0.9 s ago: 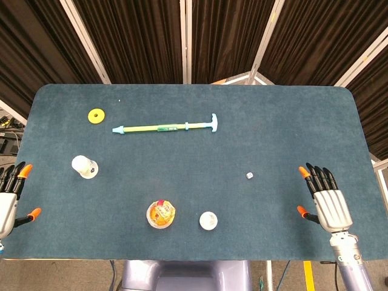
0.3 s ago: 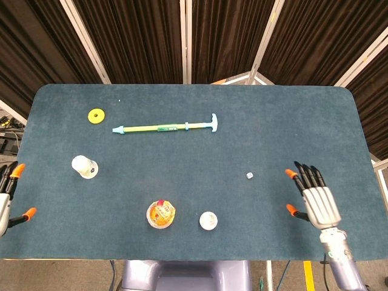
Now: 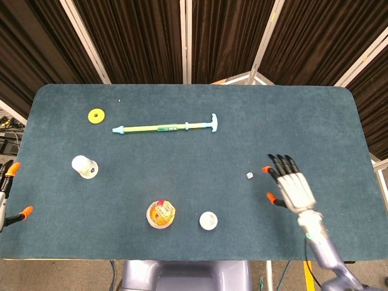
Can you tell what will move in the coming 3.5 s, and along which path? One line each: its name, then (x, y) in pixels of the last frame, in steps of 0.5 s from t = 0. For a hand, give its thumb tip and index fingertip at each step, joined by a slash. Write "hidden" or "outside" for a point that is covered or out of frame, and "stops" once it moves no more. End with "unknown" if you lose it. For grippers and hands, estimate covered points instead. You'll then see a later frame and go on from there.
small white die: (250, 175) (250, 175) (250, 175) (250, 175) (247, 176) (246, 169) (254, 163) (268, 158)
right robot hand: (268, 193)/(263, 170) (255, 186)/(250, 169) (252, 182)/(248, 169) (251, 180)/(248, 170) (248, 179)/(247, 171) (249, 172)/(247, 162) (265, 171)/(262, 150) (284, 182)/(281, 157)

